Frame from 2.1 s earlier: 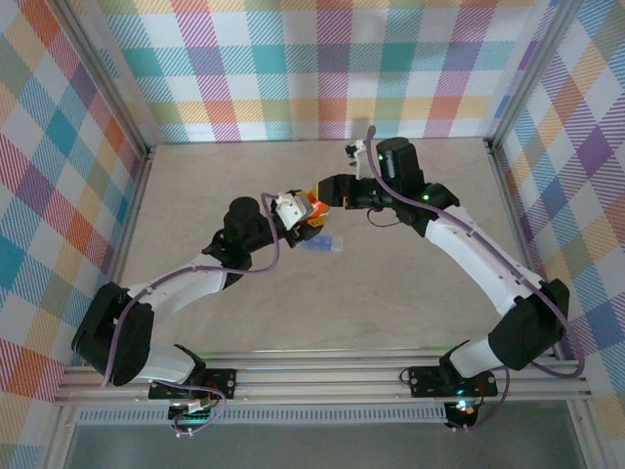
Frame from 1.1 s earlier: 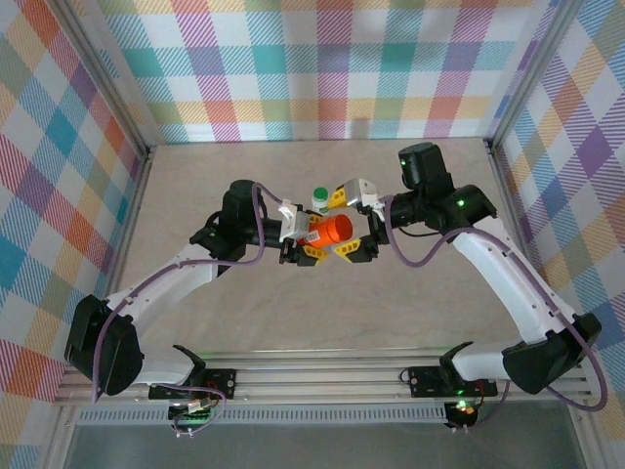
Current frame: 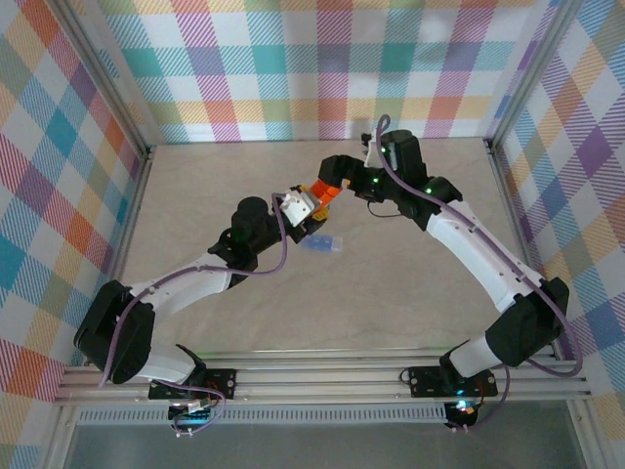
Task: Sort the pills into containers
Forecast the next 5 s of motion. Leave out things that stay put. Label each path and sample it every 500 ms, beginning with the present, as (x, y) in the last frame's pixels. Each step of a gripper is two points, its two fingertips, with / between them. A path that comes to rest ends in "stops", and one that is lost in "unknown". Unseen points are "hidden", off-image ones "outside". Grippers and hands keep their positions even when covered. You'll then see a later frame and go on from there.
orange pill bottle: (316, 197) (315, 200) (314, 211) (314, 227) (310, 223) (302, 227) (294, 235) stops
orange bottle cap: (327, 187) (325, 189) (330, 194) (339, 199) (353, 202) (367, 216) (372, 230) (367, 233) stops
robot's left gripper: (314, 193)/(326, 209) (313, 193)/(326, 208) (311, 197)/(322, 213) (320, 228)/(322, 249) (312, 224)/(319, 241) (289, 226)/(303, 239) (280, 240)/(292, 254) (278, 242)/(288, 255) stops
robot's right gripper: (320, 171)/(344, 181) (318, 177)/(332, 183) (311, 187)/(320, 183) (333, 213)/(332, 195) (341, 206)/(348, 194) (360, 220)/(372, 214) (361, 229)/(373, 225) (356, 232)/(367, 228) (354, 234)/(364, 229) stops

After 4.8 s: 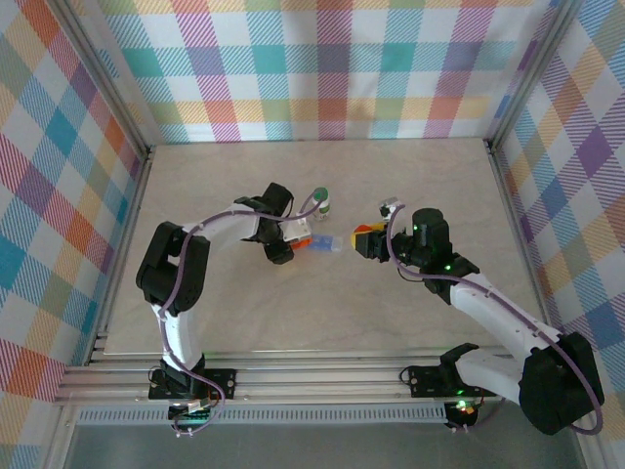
robot's left gripper: (280, 242)/(286, 257) (279, 241)/(284, 255) (276, 239)/(280, 253) (278, 236)/(281, 252) (279, 235)/(280, 252) (276, 231)/(276, 248) (275, 227)/(273, 243) (281, 226)/(278, 243) stops

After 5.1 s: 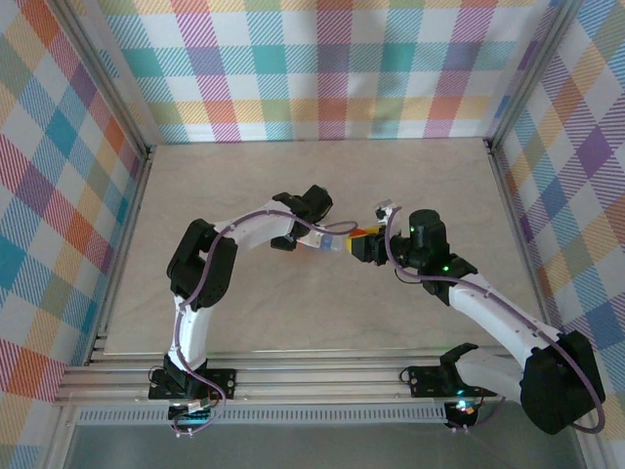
orange pill bottle: (301, 235) (300, 235) (298, 233) (301, 234) (302, 234) (299, 231) (302, 235) (304, 238) (298, 232) (297, 222) (300, 234)
orange bottle cap: (358, 239) (357, 239) (357, 239) (356, 240) (355, 240) (355, 240) (355, 240) (355, 240) (355, 241) (355, 238) (337, 240)
blue pill organizer: (322, 242) (322, 242) (322, 241) (324, 240) (326, 240) (326, 239) (334, 237) (341, 233) (343, 233) (344, 233) hidden
robot's left gripper: (282, 225)/(279, 241) (280, 225)/(277, 241) (278, 222)/(275, 238) (281, 224)/(277, 240) (281, 225)/(278, 241) (279, 221)/(277, 237) (283, 223)/(279, 239) (286, 227)/(282, 243) (280, 226)/(282, 243) (293, 217)/(304, 233) (306, 227)/(315, 245)
robot's right gripper: (348, 240)/(357, 235) (347, 240)/(357, 235) (347, 241)/(356, 235) (347, 241)/(356, 236) (346, 242)/(355, 236) (346, 242)/(355, 236) (346, 242)/(355, 236) (345, 242)/(354, 236) (344, 243)/(353, 238) (347, 240)/(355, 232) (326, 233)/(329, 219)

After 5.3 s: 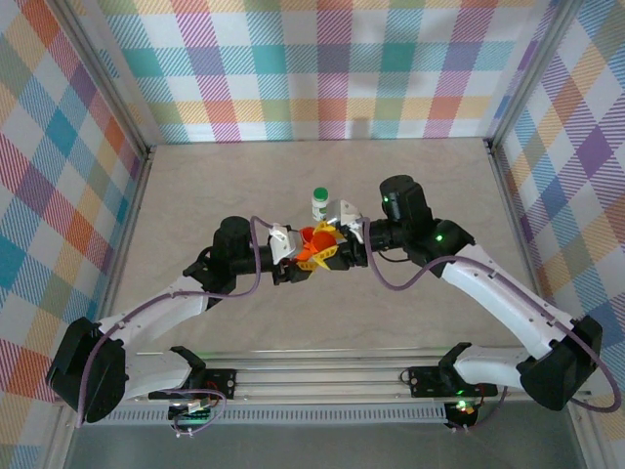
orange bottle cap: (323, 242) (320, 243) (317, 243) (320, 239) (317, 237) (318, 236) (320, 233) (321, 231) (325, 227) (331, 221) (333, 223)
robot's right gripper: (316, 255)/(316, 237) (314, 257)/(314, 240) (311, 257)/(310, 240) (311, 252)/(311, 235) (309, 251)/(307, 233) (311, 251)/(308, 233) (312, 248)/(311, 231) (312, 244)/(312, 230) (319, 229)/(324, 216) (324, 228)/(330, 216) (328, 226)/(335, 214)

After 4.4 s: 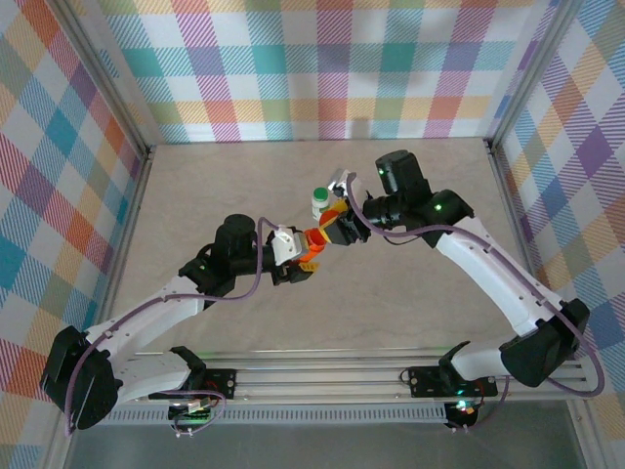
orange pill bottle: (307, 245) (307, 242) (307, 239) (307, 237) (308, 238) (309, 238) (305, 226) (301, 217) (300, 216) (306, 220) (317, 230)
orange bottle cap: (331, 221) (333, 223) (334, 225) (334, 225) (331, 224) (327, 227) (319, 215) (313, 206) (311, 205) (318, 211) (331, 222)
robot's left gripper: (313, 244)/(319, 264) (309, 241)/(315, 260) (314, 233)/(320, 254) (315, 234)/(321, 255) (315, 234)/(321, 254) (316, 235)/(322, 255) (312, 228)/(320, 248) (301, 209)/(313, 225) (300, 207)/(313, 224) (314, 219)/(324, 238) (315, 224)/(324, 243)
robot's right gripper: (323, 228)/(329, 216) (326, 227)/(333, 216) (334, 239)/(338, 222) (323, 236)/(325, 218) (321, 239)/(322, 221) (316, 240)/(317, 223) (313, 235)/(314, 218) (305, 197)/(314, 196) (308, 190)/(319, 195) (315, 180)/(332, 186) (319, 178)/(340, 168)

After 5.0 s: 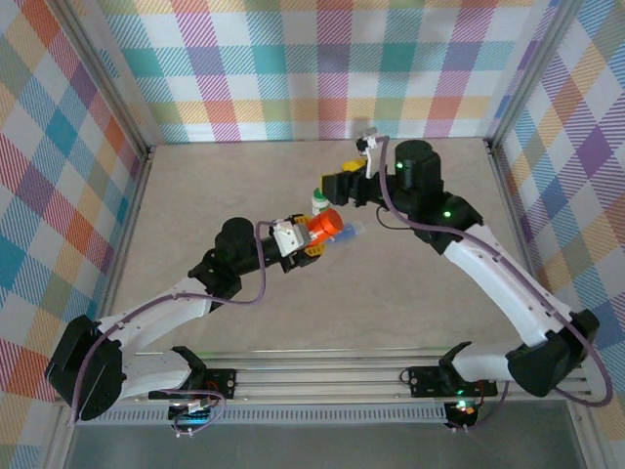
orange pill bottle: (317, 230) (315, 237) (314, 242) (313, 240) (313, 237) (315, 237) (315, 237) (314, 237) (313, 236) (310, 234) (306, 226)
orange bottle cap: (331, 222) (329, 229) (329, 235) (327, 232) (328, 230) (330, 230) (329, 231) (328, 231) (327, 229) (323, 226) (316, 218)
robot's left gripper: (315, 224)/(324, 243) (316, 234)/(322, 254) (315, 239)/(319, 260) (316, 239)/(319, 260) (309, 232)/(316, 251) (308, 226)/(316, 245) (314, 231)/(321, 252) (312, 230)/(320, 251) (313, 231)/(320, 251) (311, 229)/(319, 250) (307, 225)/(316, 244)
robot's right gripper: (320, 178)/(340, 168) (326, 237)/(325, 206) (330, 249)/(323, 220) (328, 245)/(324, 227) (318, 223)/(325, 217) (315, 203)/(329, 209) (322, 178)/(342, 175) (331, 236)/(333, 202) (329, 247)/(323, 215) (323, 232)/(322, 223) (318, 217)/(324, 215)

